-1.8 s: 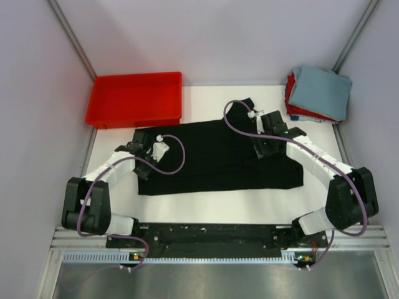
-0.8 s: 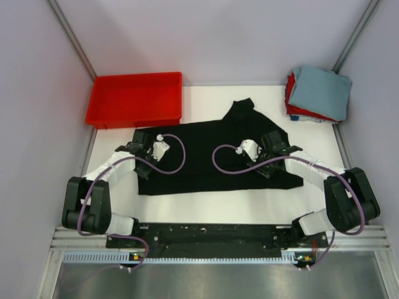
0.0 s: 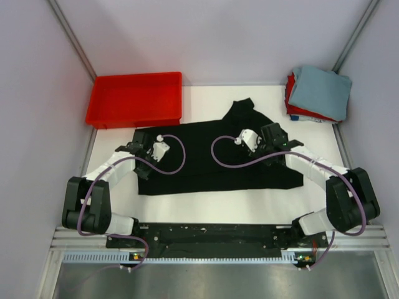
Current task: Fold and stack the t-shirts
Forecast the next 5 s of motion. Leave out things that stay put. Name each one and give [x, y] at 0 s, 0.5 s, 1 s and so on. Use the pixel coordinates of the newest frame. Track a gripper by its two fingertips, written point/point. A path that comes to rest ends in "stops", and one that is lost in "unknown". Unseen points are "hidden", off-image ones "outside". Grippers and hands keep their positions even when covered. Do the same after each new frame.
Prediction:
black t-shirt: [219, 156] [219, 156] [218, 156] [218, 156] [218, 155] [215, 153] [212, 148] [212, 146] [212, 146] [214, 154] [219, 168]
robot's left gripper: [146, 175]/[146, 175] [144, 176]/[144, 176] [144, 176]/[144, 176] [144, 176]/[144, 176] [144, 176]/[144, 176] [143, 176]/[143, 177] [130, 158]/[137, 161] [134, 149]/[143, 155] [142, 186]/[150, 200] [143, 189]/[143, 189] [136, 205]/[136, 205]
robot's right gripper: [261, 157]/[261, 157] [255, 162]/[258, 154] [255, 170]/[256, 167] [257, 169]/[258, 166] [258, 157]/[259, 156] [248, 145]/[249, 144] [236, 129]/[239, 123] [264, 112]/[278, 113] [283, 163]/[293, 173] [294, 173]/[294, 173] [305, 192]/[305, 192]

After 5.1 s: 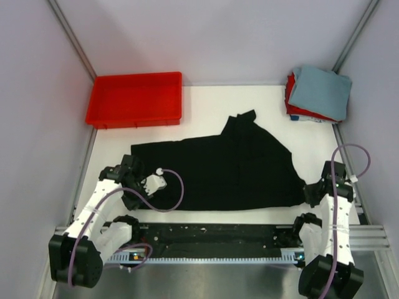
black t-shirt: [219, 171] [220, 173] [220, 174] [220, 174] [220, 174] [222, 184] [223, 191] [223, 191] [223, 191] [219, 178] [221, 187]
robot's left gripper: [134, 205]/[136, 209] [125, 159]/[136, 169] [130, 138]/[138, 148] [134, 142]/[139, 151] [137, 152]/[137, 152] [133, 177]/[133, 177] [132, 188]/[132, 188] [132, 187]/[132, 187] [133, 186]/[133, 186] [133, 153]/[133, 153] [134, 171]/[134, 171]
robot's right gripper: [305, 195]/[306, 198] [299, 137]/[312, 150] [250, 106]/[264, 108] [243, 126]/[249, 126] [249, 126]/[250, 126] [263, 160]/[263, 160] [269, 169]/[276, 171] [267, 162]/[271, 164] [267, 163]/[267, 163] [273, 118]/[273, 118] [278, 148]/[279, 148]

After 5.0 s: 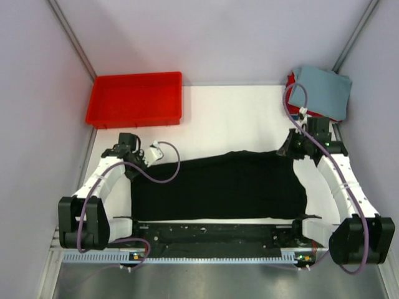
robot's left gripper: [135, 175]/[135, 175] [134, 184]/[134, 184] [130, 189]/[132, 194] [186, 148]/[189, 154] [238, 169]/[241, 175] [237, 172]/[239, 175] [232, 167]/[236, 173] [236, 174]/[236, 174] [235, 173]/[237, 177] [245, 166]/[247, 170] [245, 169]/[245, 169]
robot's right gripper: [278, 153]/[279, 153] [282, 170]/[282, 170] [280, 175]/[280, 175] [278, 187]/[279, 187] [279, 185]/[279, 185] [279, 184]/[279, 184] [278, 184]/[279, 184] [278, 182]/[278, 182] [275, 180]/[276, 182] [280, 179]/[283, 181] [282, 175]/[282, 175]

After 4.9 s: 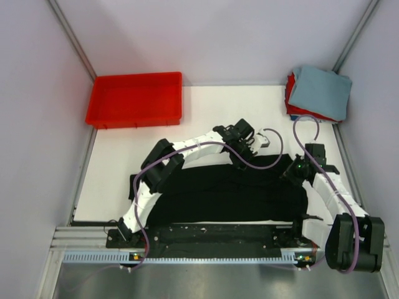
robot's left gripper: [245, 169]/[245, 169] [243, 166]/[243, 166] [244, 162]/[249, 168] [248, 161]/[251, 164] [247, 161]/[247, 161] [244, 161]/[244, 161] [239, 166]/[239, 166] [232, 163]/[232, 163] [227, 158]/[233, 164] [231, 177]/[234, 181] [228, 175]/[232, 184]
robot's right gripper: [281, 176]/[282, 177] [281, 166]/[281, 166] [278, 168]/[279, 168] [278, 168]/[279, 168] [278, 168]/[279, 169] [279, 169]/[280, 169] [278, 166]/[279, 166] [277, 162]/[277, 162] [285, 158]/[289, 159] [274, 173]/[275, 174] [286, 161]/[286, 162]

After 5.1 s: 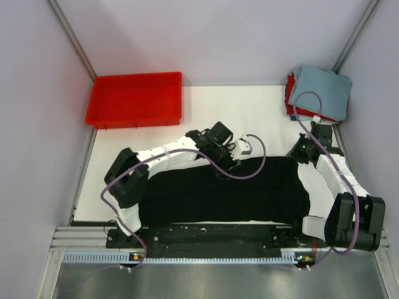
black t-shirt: [223, 192] [219, 184] [209, 162] [211, 158] [215, 148] [215, 148] [215, 149] [217, 151] [223, 142] [225, 138] [227, 137]
robot's left gripper: [225, 169]/[228, 177] [154, 167]/[158, 171] [143, 179]/[148, 183] [153, 187]/[156, 193] [173, 193]/[174, 201] [169, 201]/[166, 215] [167, 204]/[167, 206] [166, 207]/[166, 207] [185, 165]/[185, 165] [199, 139]/[199, 139] [198, 134]/[199, 137]
robot's right gripper: [288, 155]/[288, 156] [269, 146]/[269, 146] [251, 110]/[253, 110] [268, 136]/[268, 136] [248, 106]/[252, 109] [223, 157]/[228, 139] [214, 219]/[209, 202] [208, 216]/[208, 215] [229, 174]/[229, 173] [243, 150]/[243, 149] [246, 145]/[247, 145]

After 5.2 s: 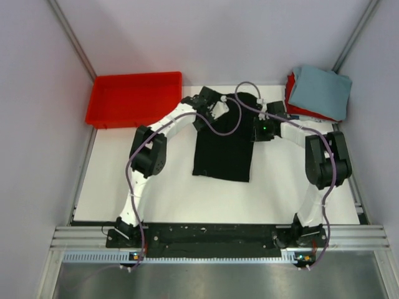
black t-shirt: [227, 136] [227, 136] [227, 136] [226, 145] [226, 159] [226, 171] [227, 167] [229, 164] [232, 162] [231, 162] [229, 161]
robot's left gripper: [196, 124]/[198, 128] [195, 140]/[198, 151] [200, 171]/[197, 184] [197, 175]/[197, 175] [186, 180]/[186, 180] [192, 161]/[192, 161] [205, 136]/[205, 136] [207, 134]/[207, 134] [206, 126]/[210, 132] [195, 130]/[203, 139] [203, 148]/[205, 150]
robot's right gripper: [252, 140]/[255, 140] [248, 151]/[254, 148] [245, 183]/[245, 170] [244, 180]/[244, 179] [243, 193]/[243, 192] [255, 175]/[255, 175] [258, 154]/[258, 154] [257, 149]/[258, 149] [262, 148]/[265, 146] [265, 148]/[280, 154] [245, 148]/[253, 154]

